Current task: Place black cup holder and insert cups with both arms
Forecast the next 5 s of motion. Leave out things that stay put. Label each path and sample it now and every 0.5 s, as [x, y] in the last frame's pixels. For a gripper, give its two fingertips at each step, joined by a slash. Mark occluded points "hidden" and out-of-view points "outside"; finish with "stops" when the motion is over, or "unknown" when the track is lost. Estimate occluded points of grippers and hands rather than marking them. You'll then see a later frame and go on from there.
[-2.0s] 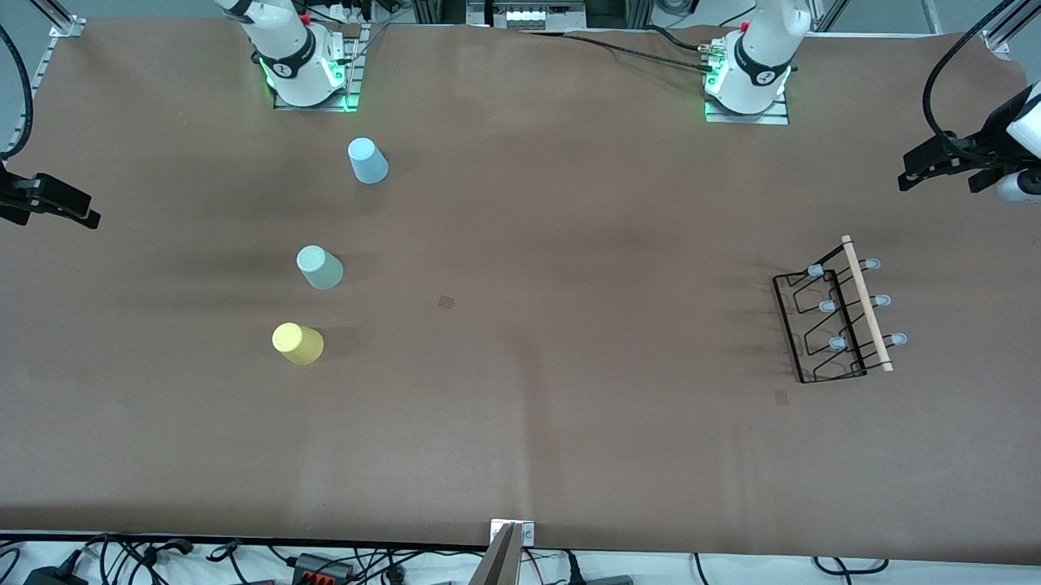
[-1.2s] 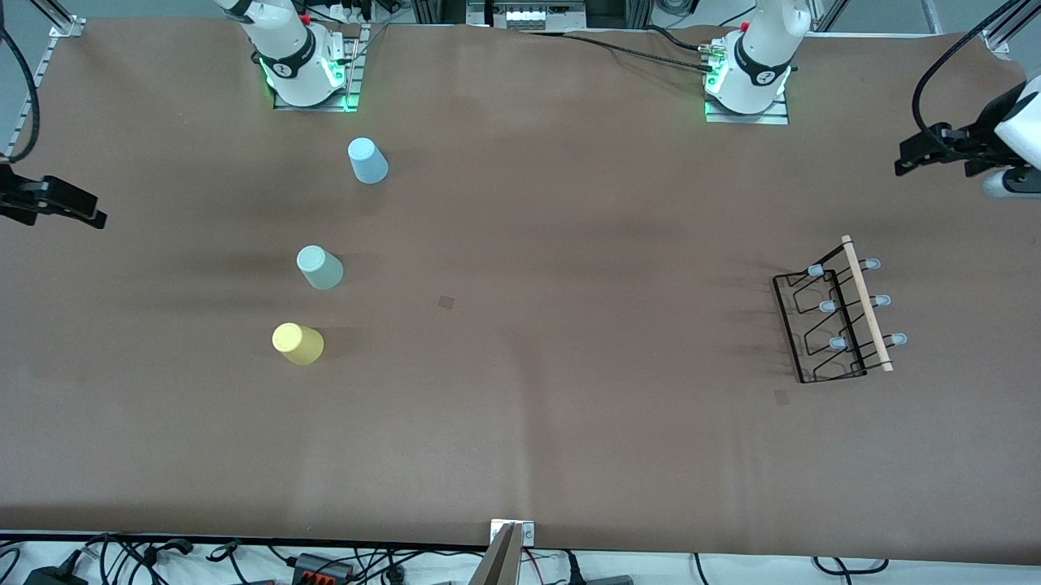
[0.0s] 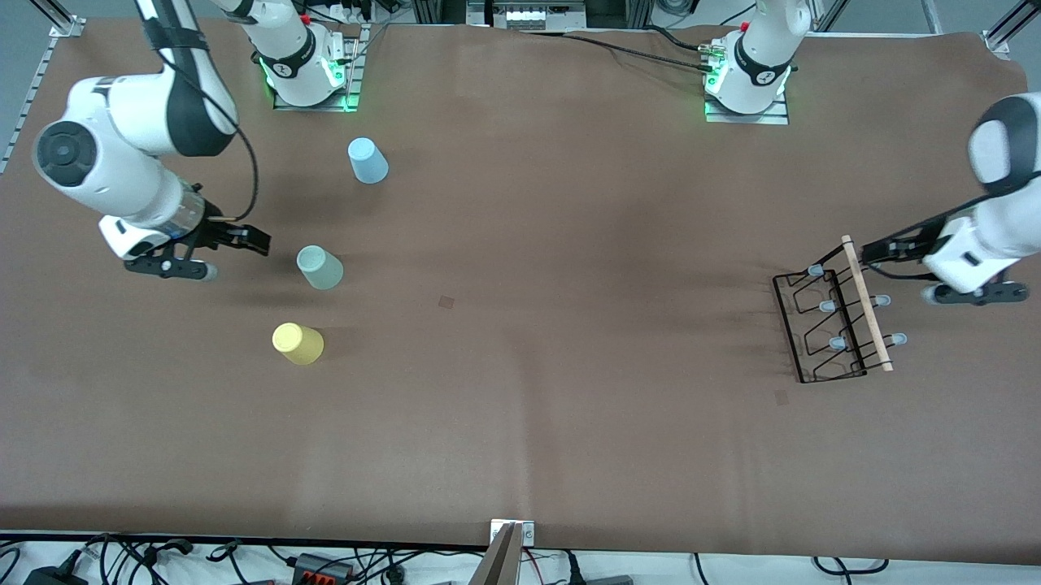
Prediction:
black wire cup holder with wooden handle: [834, 315] [834, 315] [832, 316] [818, 315] [735, 305] [612, 290] [544, 275] stops
pale green cup: [320, 267] [320, 267] [320, 267] [320, 267] [320, 267] [319, 268] [317, 268] [306, 271] [322, 255] [426, 220] [510, 206]
robot's left gripper: [865, 260]/[917, 258] [836, 279]/[879, 279] [843, 283]/[855, 283] [846, 285]/[855, 285] [769, 278]/[778, 280] [608, 244]/[617, 245] [541, 235]/[550, 236] [532, 237]/[554, 239] [582, 244]/[634, 249] [746, 260]/[802, 271] [792, 255]/[847, 263]
robot's right gripper: [217, 246]/[263, 251] [243, 251]/[288, 259] [279, 263]/[321, 274] [284, 260]/[325, 272] [289, 258]/[328, 269] [292, 257]/[331, 268] [300, 260]/[326, 268] [284, 262]/[313, 268] [287, 247]/[319, 252] [417, 191]/[447, 203] [500, 192]/[527, 207]

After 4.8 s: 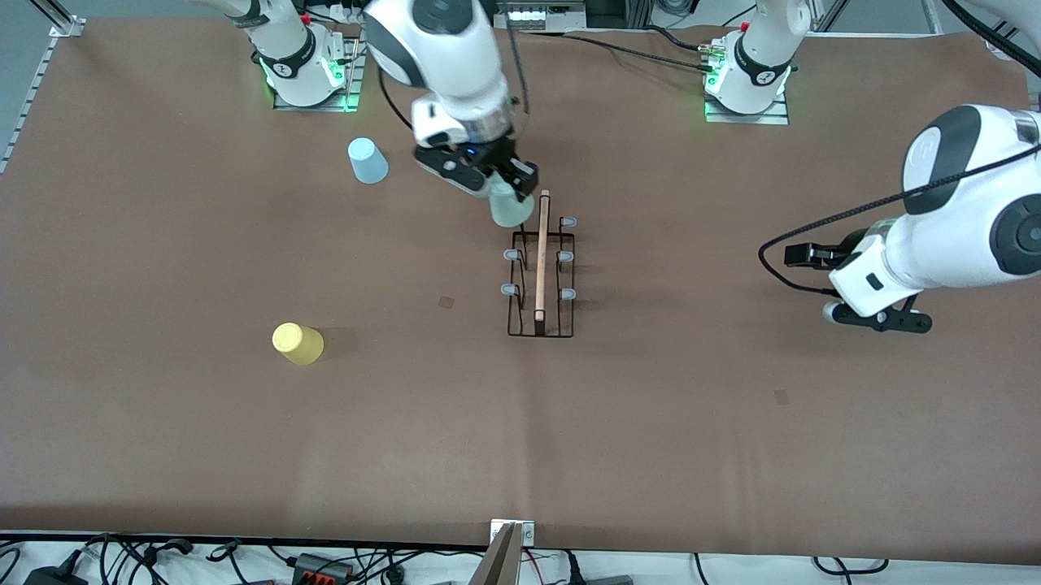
pale green cup: [509, 201] [512, 216] [515, 227] stops
yellow cup: [298, 343] [298, 343] [298, 343] [298, 343] [298, 343] [298, 343] [298, 343] [298, 343] [295, 346] [335, 320] [448, 295]
robot's left gripper: [791, 260]/[846, 267] [803, 250]/[859, 260] [860, 218]/[923, 233] [914, 174]/[986, 185] [889, 191]/[957, 202] stops
robot's right gripper: [493, 183]/[521, 198] [497, 198]/[524, 214] [486, 199]/[524, 222] [354, 242]/[403, 257] [231, 299]/[281, 300] [250, 327]/[297, 322] [259, 345]/[305, 340] [266, 348]/[311, 342] [275, 349]/[307, 345] [297, 324]/[331, 324] [441, 275]/[473, 286]

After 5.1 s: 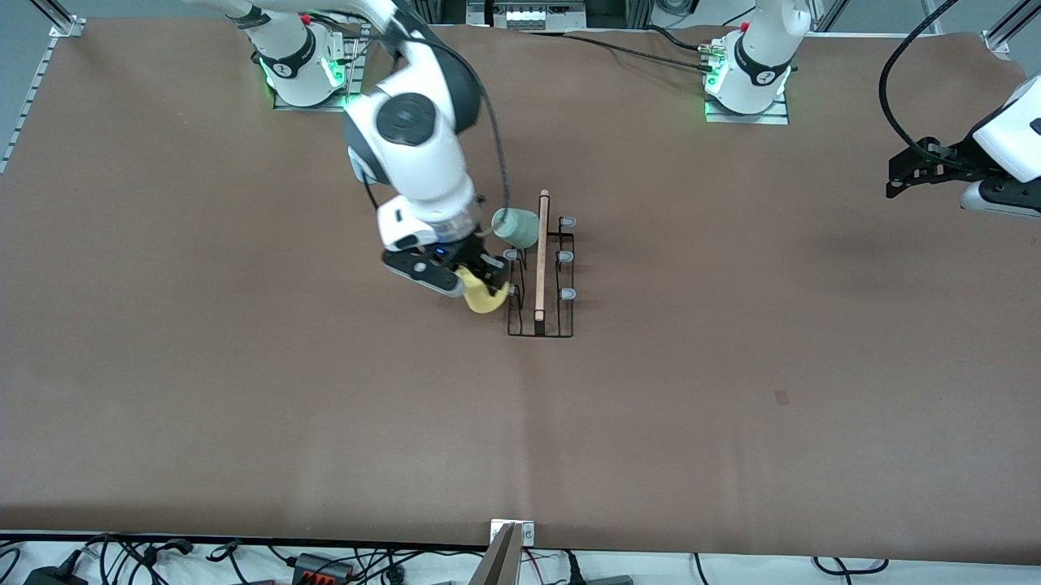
yellow cup: [481, 289] [499, 298] [507, 302] stops
robot's right gripper: [461, 278]/[492, 292] [482, 289]/[512, 303] [484, 288]/[525, 306] [372, 296]/[417, 318] [119, 229]/[167, 249] [4, 192]/[66, 211] [65, 217]/[125, 232] [58, 225]/[122, 232] [58, 211]/[123, 218] stops

